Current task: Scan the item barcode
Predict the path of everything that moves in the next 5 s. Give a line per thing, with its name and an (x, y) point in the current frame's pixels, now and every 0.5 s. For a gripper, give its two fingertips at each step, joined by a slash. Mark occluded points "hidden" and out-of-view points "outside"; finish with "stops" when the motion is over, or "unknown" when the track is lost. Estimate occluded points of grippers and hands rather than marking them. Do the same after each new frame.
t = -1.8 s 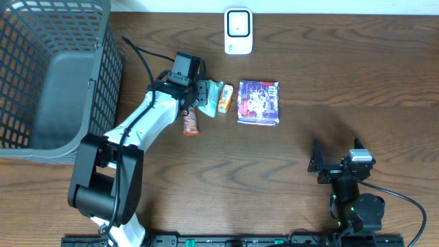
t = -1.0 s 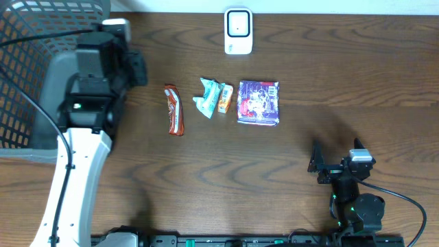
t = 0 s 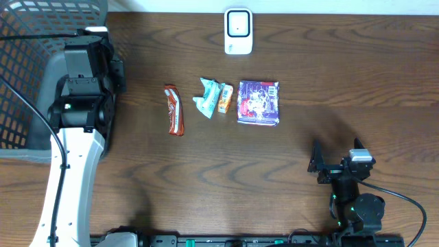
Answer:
robot's left gripper: (99, 63)/(101, 63) (89, 60)/(91, 60) (107, 54)/(109, 54) (106, 63)/(107, 63) (93, 62)/(95, 62) (90, 56)/(93, 56) (138, 62)/(177, 71) (145, 90)/(180, 95) (141, 96)/(175, 98) stops
robot's right gripper: (315, 141)/(353, 139) (315, 141)/(353, 139) (315, 141)/(353, 139) (315, 141)/(353, 139) (315, 141)/(353, 139) (315, 141)/(353, 139) (315, 141)/(353, 139) (315, 141)/(353, 139) (302, 147)/(321, 135) (326, 127)/(363, 113) (290, 89)/(319, 89)

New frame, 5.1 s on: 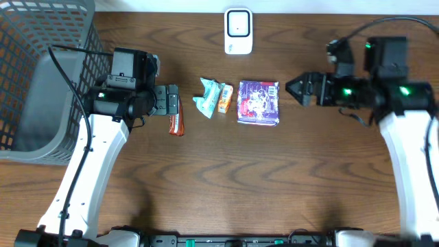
purple and pink package: (258, 103) (258, 103) (258, 103) (262, 100) (265, 101) (265, 101) (262, 103) (309, 86) (313, 99) (295, 104) (284, 104)
robot's right gripper: (284, 87)/(311, 89) (275, 99)/(292, 104) (267, 108)/(274, 111) (287, 95)/(287, 95) (293, 79)/(316, 79) (269, 98)/(287, 103) (269, 105)/(269, 105) (323, 87)/(324, 87) (303, 100)/(321, 99) (250, 66)/(286, 65) (301, 69)/(336, 73)

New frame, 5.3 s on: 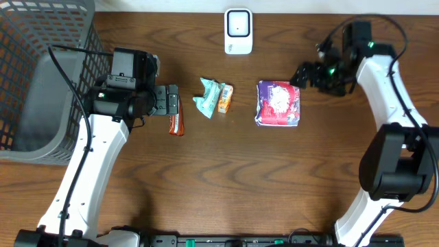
purple and pink package: (278, 104) (274, 106) (270, 42) (252, 24) (294, 18) (364, 30) (386, 56) (387, 69) stops
robot's right gripper: (288, 85)/(314, 91) (280, 107)/(281, 108) (274, 41)/(274, 41) (255, 28)/(255, 28) (260, 26)/(260, 26) (385, 39)/(385, 39) (393, 63)/(394, 73) (412, 25)/(418, 48) (295, 57)/(309, 66) (219, 88)/(235, 91) (238, 101)/(254, 106)

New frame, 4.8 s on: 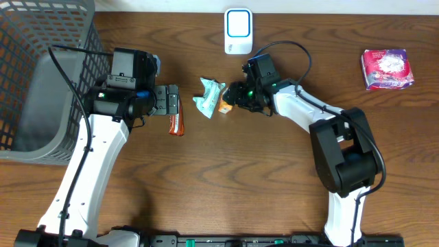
small orange pack: (227, 100) (237, 104) (237, 104) hidden hidden (254, 91) (257, 93) (262, 98) (266, 103) (267, 104) hidden
robot's right gripper: (225, 98)/(239, 103) (260, 89)/(277, 95) (231, 92)/(248, 95) (225, 104)/(241, 104) (241, 102)/(241, 102) (259, 82)/(259, 82) (247, 105)/(247, 105) (266, 96)/(278, 101) (266, 92)/(287, 95) (264, 103)/(278, 104) (265, 86)/(265, 86)

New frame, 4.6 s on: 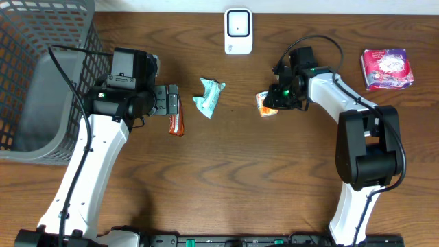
small orange pack: (267, 104) hidden hidden hidden hidden hidden (403, 90) (405, 103) (399, 104) stops
robot's right gripper: (266, 105)/(270, 105) (262, 67)/(263, 67) (250, 16)/(250, 16) (249, 25)/(249, 25) (333, 30)/(333, 30) (393, 61)/(393, 61) (421, 95)/(421, 96) (400, 94)/(406, 106) (395, 67)/(408, 93) (343, 52)/(363, 73) (231, 79)/(254, 85)

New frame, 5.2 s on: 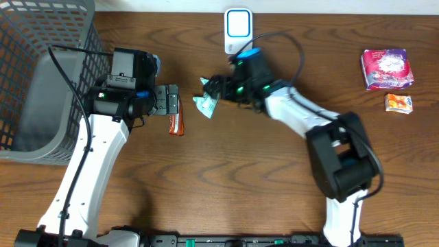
teal packet: (209, 97) (209, 97) (215, 102) hidden (296, 106) hidden (308, 110) (318, 118) (314, 117) (306, 114) (299, 110)
robot's right gripper: (204, 89)/(226, 93) (206, 95)/(224, 100) (208, 102)/(213, 103) (255, 94)/(261, 93) (263, 117)/(290, 113) (284, 95)/(299, 95) (309, 98)/(312, 99) (322, 118)/(329, 119) (301, 109)/(309, 110) (307, 119)/(322, 118) (304, 114)/(309, 115)

